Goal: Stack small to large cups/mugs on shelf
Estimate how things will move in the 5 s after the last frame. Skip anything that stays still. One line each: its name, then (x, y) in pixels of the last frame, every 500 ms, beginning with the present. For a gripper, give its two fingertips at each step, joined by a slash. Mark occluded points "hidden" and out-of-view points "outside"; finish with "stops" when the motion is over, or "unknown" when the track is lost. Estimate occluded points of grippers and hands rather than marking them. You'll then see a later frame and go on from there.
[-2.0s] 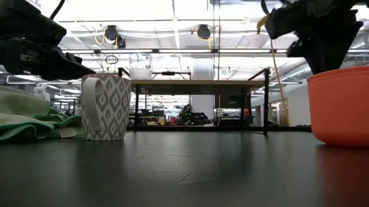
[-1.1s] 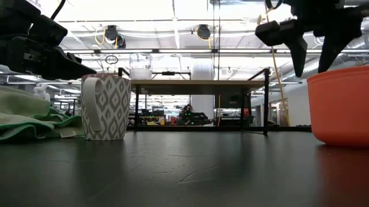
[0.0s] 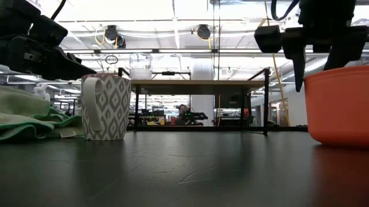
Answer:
orange mug: (350, 106) (341, 105) (294, 67) (269, 60) (254, 65) (229, 53) (208, 53) (205, 55) (208, 56) (215, 56) (219, 58)
right gripper: (298, 92)/(320, 87) (295, 90)/(305, 88) (272, 51)/(279, 49) (258, 44)/(264, 44) (248, 53)/(253, 52) (226, 42)/(231, 42) (208, 43)/(212, 42) (207, 45)/(211, 45) (210, 47)/(214, 47) (217, 48)/(221, 48) (221, 51)/(224, 50)

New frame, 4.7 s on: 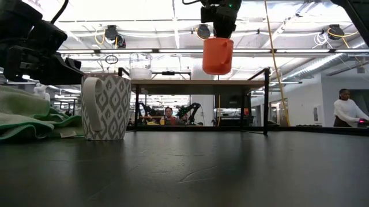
orange mug: (218, 56) (221, 59) (223, 63) (224, 64) (223, 65) (221, 65) stops
left gripper: (93, 78)/(89, 76) (93, 78)/(89, 77) (93, 78)/(89, 77) (93, 78)/(89, 77) (92, 79)/(89, 78) (92, 79)/(89, 78) (92, 79)/(89, 78) (92, 79)/(88, 78) (92, 79)/(88, 78) (92, 79)/(88, 78) (95, 68)/(92, 67)
right gripper: (220, 49)/(223, 48) (222, 52)/(225, 52) (224, 56)/(227, 55) (224, 57)/(228, 56) (224, 58)/(227, 57) (222, 59)/(225, 58) (220, 55)/(224, 55) (218, 49)/(221, 50) (230, 35)/(233, 37) (248, 26)/(250, 28) (261, 45)/(263, 47)

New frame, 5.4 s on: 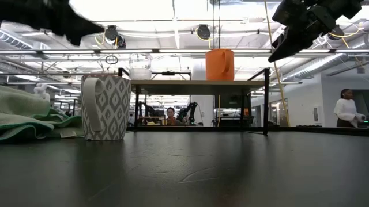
left gripper: (104, 30)/(102, 28) (134, 3)/(131, 0) (154, 5)/(152, 2) (175, 12)/(173, 9) (191, 17)/(190, 15) (204, 20)/(205, 18) (214, 30)/(215, 28) (214, 33)/(215, 30) (211, 38)/(212, 35) (209, 51)/(213, 49) (209, 54)/(214, 52)
right gripper: (268, 60)/(270, 62) (272, 68)/(275, 70) (275, 59)/(277, 62) (276, 60)/(278, 63) (276, 62)/(279, 65) stops

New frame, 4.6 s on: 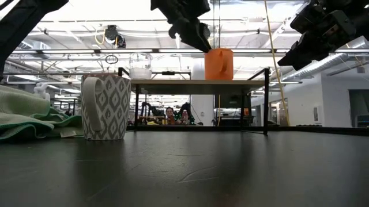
orange mug: (219, 65) (218, 65) (217, 66) (216, 66) (207, 64) (201, 65) (195, 67) (187, 65) (184, 67) stops
left gripper: (209, 54)/(214, 52) (210, 54)/(214, 52) (210, 54)/(213, 51) (209, 53)/(212, 51) (202, 49)/(205, 47) (195, 51)/(198, 48) (188, 54)/(191, 52) (183, 51)/(186, 49) (178, 52)/(181, 49) (177, 38)/(180, 36) (166, 20)/(168, 17)

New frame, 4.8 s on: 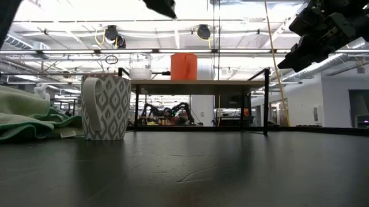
left gripper: (174, 19)/(176, 17) (155, 21)/(155, 19) (135, 23)/(133, 20) (126, 39)/(123, 37) (115, 48)/(112, 46) (109, 52)/(106, 50) (107, 62)/(104, 59) (106, 59)/(103, 57) (111, 35)/(108, 32) (114, 45)/(116, 42) (125, 52)/(127, 48)

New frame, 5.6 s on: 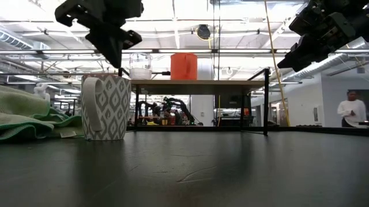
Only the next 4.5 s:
left gripper: (118, 69)/(121, 67) (112, 71)/(117, 70) (108, 68)/(118, 72) (109, 71)/(119, 76) (110, 74)/(121, 79) (110, 82)/(118, 85) (110, 83)/(119, 85) (112, 79)/(122, 82) (114, 75)/(124, 79) (116, 86)/(124, 87)

